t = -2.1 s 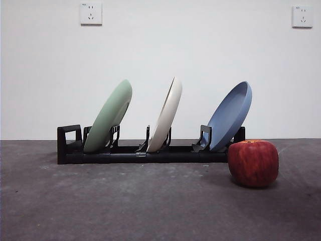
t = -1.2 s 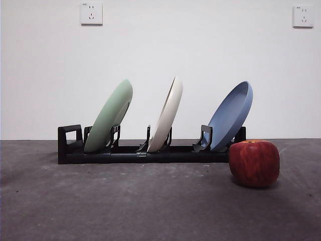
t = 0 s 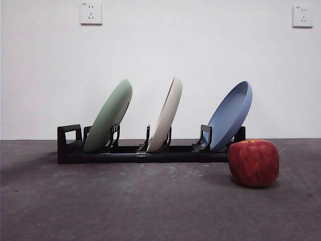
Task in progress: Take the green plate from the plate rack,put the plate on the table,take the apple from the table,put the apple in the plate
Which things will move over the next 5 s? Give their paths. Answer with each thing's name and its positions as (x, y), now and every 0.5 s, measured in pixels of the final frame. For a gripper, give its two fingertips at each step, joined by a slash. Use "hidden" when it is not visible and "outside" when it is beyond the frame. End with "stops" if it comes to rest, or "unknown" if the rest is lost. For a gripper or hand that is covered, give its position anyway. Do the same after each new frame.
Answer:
green plate: (108, 116) (108, 116) (108, 116) (108, 116) (108, 116) (112, 110) (109, 45) (84, 3) (43, 8) (97, 122) (147, 172)
left gripper: outside (100, 47)/(128, 34) (103, 64)/(132, 53) (110, 80)/(137, 72) (117, 83)/(133, 80) (124, 78)/(130, 79) outside outside outside (142, 113)/(146, 117) (192, 170)/(196, 176)

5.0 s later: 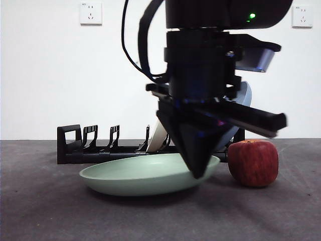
red apple: (253, 163) (253, 163) (253, 163) (253, 163) (253, 163) (253, 163) (254, 163) (243, 148) (160, 85) (155, 135) (154, 150)
left gripper: (194, 172)/(198, 179) (180, 173)/(196, 186) (181, 79)/(221, 78) outside outside outside outside outside outside outside outside
right gripper: outside outside outside outside (262, 85)/(318, 96) (242, 115)/(297, 122) (223, 148)/(277, 150) (218, 144)/(264, 142) (139, 74)/(181, 87) (132, 132)/(175, 130) (129, 149)/(174, 143)

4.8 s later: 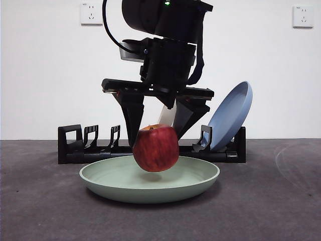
red apple: (156, 148) (149, 154) (148, 159) stops
right gripper: (132, 147)/(176, 141) (125, 152)/(170, 146) (122, 160)/(169, 152) (124, 161)/(176, 156) (126, 75)/(176, 82) outside outside outside outside outside outside

